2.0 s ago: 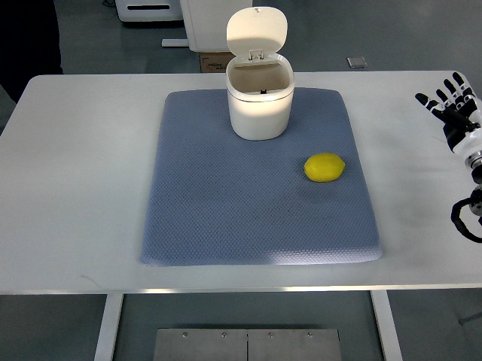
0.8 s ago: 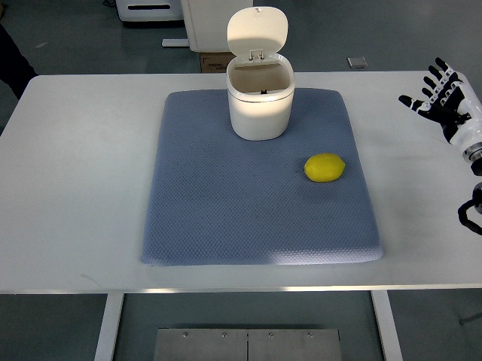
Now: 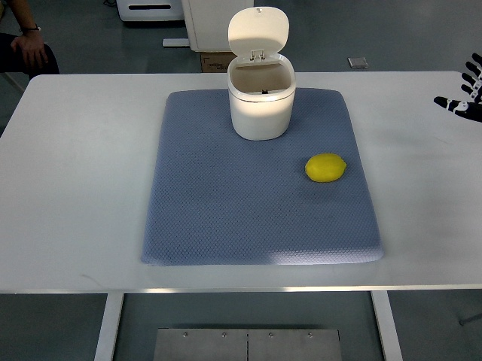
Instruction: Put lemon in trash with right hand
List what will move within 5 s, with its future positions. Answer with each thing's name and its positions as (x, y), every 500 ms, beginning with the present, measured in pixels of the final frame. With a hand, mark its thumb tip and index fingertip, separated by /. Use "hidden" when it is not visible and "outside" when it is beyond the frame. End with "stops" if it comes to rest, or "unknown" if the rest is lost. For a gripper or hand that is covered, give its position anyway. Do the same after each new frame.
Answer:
black and white robot hand: (435, 99)/(473, 54) (427, 131)/(454, 77) (408, 138)/(426, 76) (390, 144)/(397, 75) (372, 151)/(368, 74) (354, 169)/(336, 101) (339, 185)/(311, 127) (331, 195)/(311, 146) (332, 192)/(319, 151) (326, 185)/(315, 149) (320, 181)/(311, 149)
human hand: (47, 61)/(41, 67) (35, 52)/(33, 62) outside outside outside outside outside outside outside outside outside

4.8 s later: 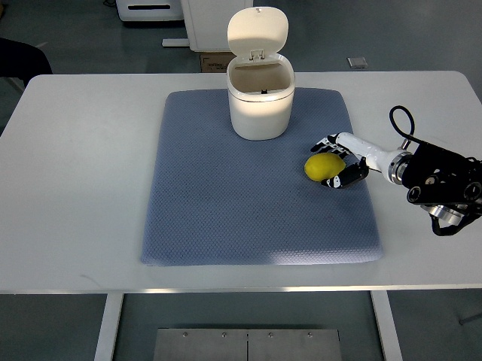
yellow lemon: (325, 168) (323, 164) (333, 147) (360, 110) (365, 69) (318, 58) (279, 53) (282, 48) (289, 51) (289, 50) (283, 51)
black and white robot hand: (322, 183)/(311, 150) (319, 178)/(310, 149) (327, 160)/(321, 133) (352, 123)/(348, 96) (355, 83)/(352, 54) (309, 74)/(306, 43) (271, 68)/(268, 37) (276, 63)/(273, 33) (283, 64)/(281, 36) (281, 62)/(280, 34) (276, 64)/(276, 35)

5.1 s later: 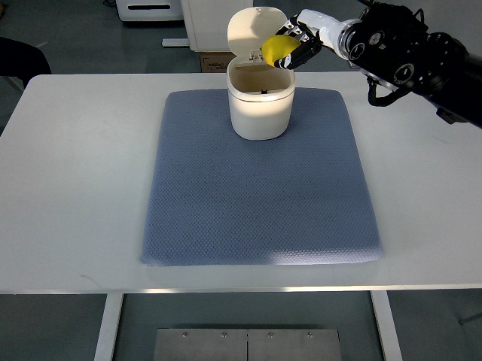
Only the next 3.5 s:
black and white robot hand: (275, 64)/(275, 35) (271, 70)/(274, 23) (267, 78)/(272, 17) (264, 94)/(264, 31) (263, 108)/(259, 44) (360, 71)/(374, 17) (409, 95)/(434, 57) (415, 83)/(445, 66)

